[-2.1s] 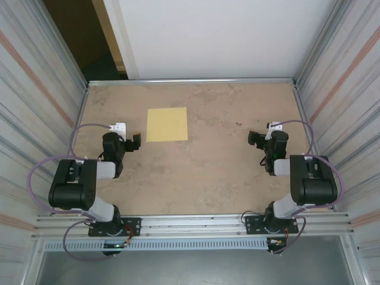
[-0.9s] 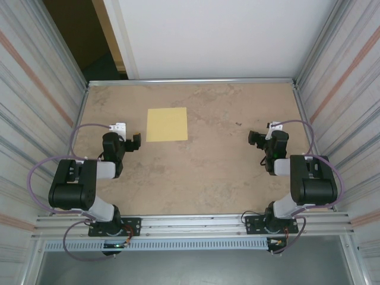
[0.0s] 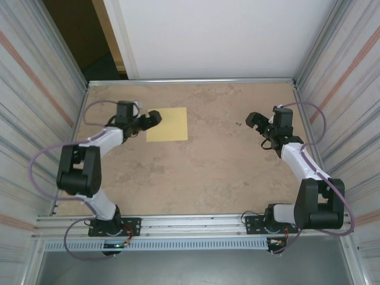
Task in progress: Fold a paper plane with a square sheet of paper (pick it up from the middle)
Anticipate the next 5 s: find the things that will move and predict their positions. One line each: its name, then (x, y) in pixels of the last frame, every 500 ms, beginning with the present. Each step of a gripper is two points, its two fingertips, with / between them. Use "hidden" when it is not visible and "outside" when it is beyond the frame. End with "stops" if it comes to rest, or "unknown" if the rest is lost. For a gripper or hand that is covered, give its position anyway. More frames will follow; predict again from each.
yellow sheet of paper: (167, 124) (167, 124) (170, 128) (185, 142) (195, 162) (194, 163) (194, 163) (194, 163) (192, 161) (190, 160) (188, 159)
robot's left gripper: (144, 125)/(159, 118) (163, 123)/(177, 117) (165, 128)/(179, 122) (184, 146)/(198, 140) (189, 165)/(201, 154) (183, 159)/(198, 152) (181, 161)/(197, 155) (177, 159)/(192, 154) (177, 162)/(190, 157) (177, 161)/(191, 155) (177, 161)/(189, 154)
robot's right gripper: (251, 118)/(267, 128) (241, 123)/(254, 134) (240, 124)/(254, 135) (237, 127)/(251, 138) (213, 151)/(224, 155) (207, 157)/(213, 159) (207, 158)/(214, 160) (207, 156)/(213, 159) (208, 158)/(214, 160) (204, 156)/(210, 159) (194, 156)/(200, 158)

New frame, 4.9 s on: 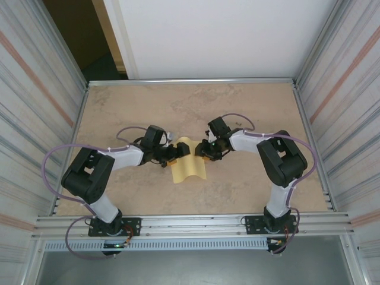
yellow sheet of paper: (189, 159) (185, 159) (185, 159) (183, 155) (190, 137) (197, 125) (195, 126) (199, 128) (207, 123) (215, 118) (201, 141)
robot's left gripper: (177, 161)/(190, 154) (177, 161)/(189, 155) (177, 161)/(184, 158) (178, 160)/(181, 159) (189, 133)/(192, 132) (196, 124)/(197, 122) (189, 127)/(191, 125) (189, 129)/(190, 127) (186, 132)/(189, 128) (165, 139)/(175, 128) (165, 146)/(175, 136)
robot's right gripper: (196, 155)/(202, 157) (190, 156)/(196, 158) (190, 155)/(195, 158) (204, 148)/(209, 151) (215, 126)/(222, 134) (204, 120)/(207, 130) (205, 120)/(206, 126) (205, 120)/(206, 123) (205, 123)/(205, 123) (218, 113)/(218, 113) (195, 127)/(195, 127)

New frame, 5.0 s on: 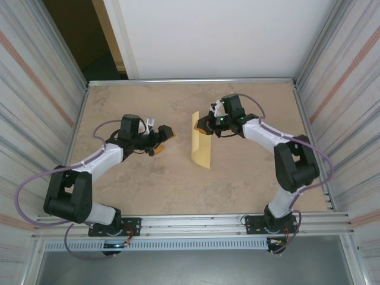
yellow sheet of paper: (201, 141) (195, 143) (194, 146) stops
robot's left gripper: (165, 146)/(175, 136) (177, 151)/(189, 145) (180, 149)/(192, 145) (183, 145)/(192, 143) (183, 146)/(190, 144) (182, 147)/(190, 146) (183, 148)/(190, 147) stops
robot's right gripper: (195, 127)/(195, 127) (201, 134)/(201, 134) (199, 140)/(199, 140) (198, 137)/(198, 137) (197, 138)/(199, 140) (210, 133)/(214, 137) (210, 137)/(214, 141) (209, 139)/(214, 143) (205, 141)/(209, 144) (206, 140)/(210, 142) (199, 140)/(200, 141)

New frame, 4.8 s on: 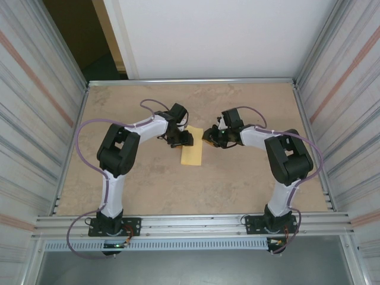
robot's left gripper: (182, 150)/(190, 149) (182, 150)/(190, 149) (182, 150)/(190, 149) (181, 149)/(192, 148) (189, 140)/(194, 139) (195, 147)/(196, 147) (192, 149)/(193, 149) (181, 152)/(182, 151) (183, 146)/(184, 145) (182, 147)/(183, 147) (181, 143)/(182, 143)
robot's right gripper: (203, 138)/(205, 140) (197, 144)/(197, 145) (198, 147)/(198, 147) stops

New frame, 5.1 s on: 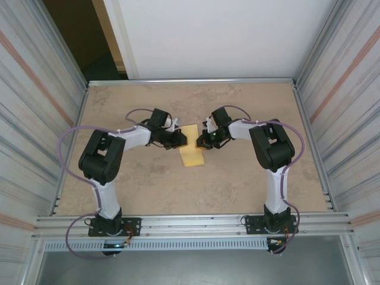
robot's left gripper: (187, 144)/(188, 144) (181, 140)/(182, 140) (177, 136)/(178, 136) (183, 137)/(184, 136) (172, 128)/(173, 127) (188, 139)/(189, 138) (189, 153)/(190, 153) (176, 161)/(177, 160) (191, 158)/(191, 158) (184, 166)/(184, 166) (180, 161)/(181, 160)

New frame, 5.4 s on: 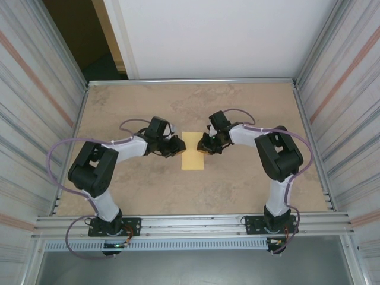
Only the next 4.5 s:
robot's right gripper: (199, 150)/(201, 151) (208, 153)/(216, 158) (205, 155)/(213, 160) (203, 158)/(210, 163) (201, 163)/(206, 166) (201, 163)/(205, 166) (201, 165)/(205, 167) (200, 164)/(203, 165) (199, 162)/(202, 163) (201, 162)/(201, 162)

